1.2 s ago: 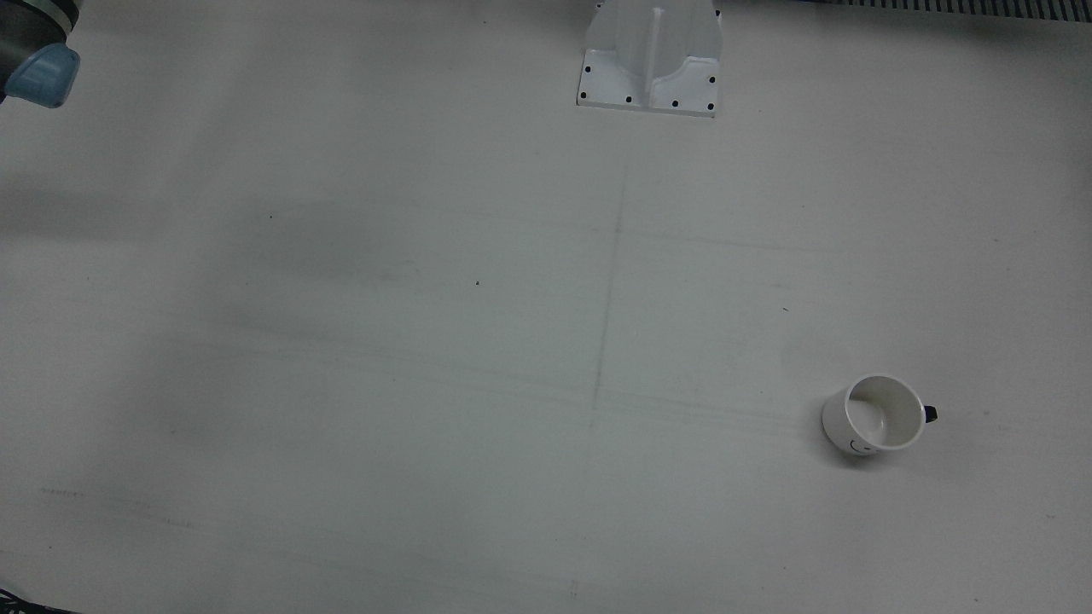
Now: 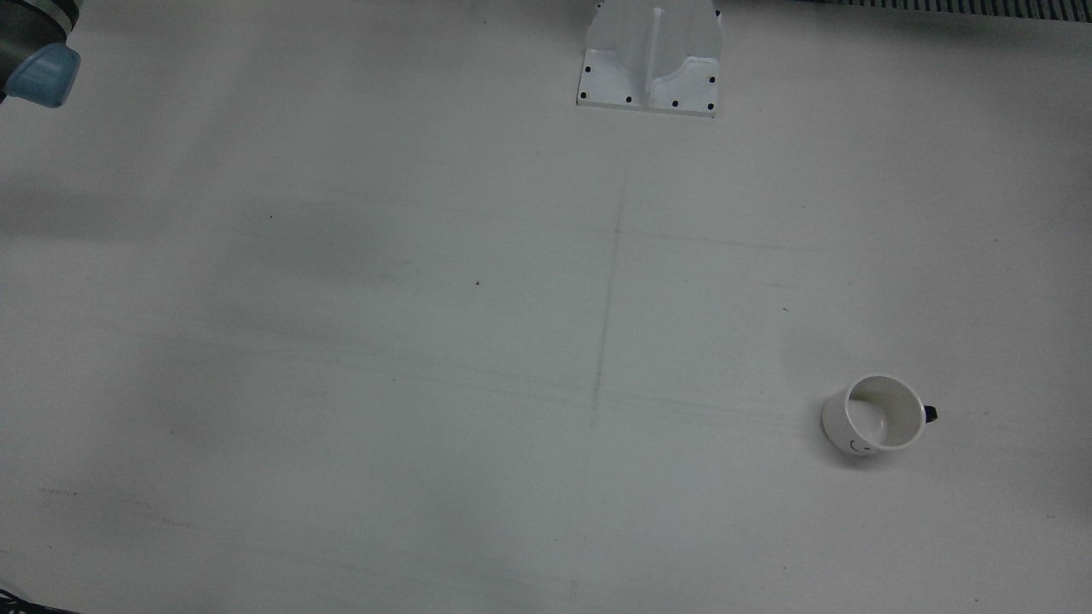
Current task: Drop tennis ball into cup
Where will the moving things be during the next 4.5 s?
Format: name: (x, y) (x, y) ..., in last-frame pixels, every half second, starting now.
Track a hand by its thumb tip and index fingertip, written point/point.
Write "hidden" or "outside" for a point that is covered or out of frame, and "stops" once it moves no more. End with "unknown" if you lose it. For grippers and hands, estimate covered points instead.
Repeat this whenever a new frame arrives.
yellow tennis ball: hidden hidden hidden (973, 363) (971, 368) (968, 375) (940, 394) (904, 415) (890, 418) (876, 420)
white robot hand: outside outside outside (938, 336)/(904, 346) (938, 327)/(892, 389) (938, 315)/(874, 446) (946, 301)/(867, 472) (955, 290)/(865, 479) outside outside

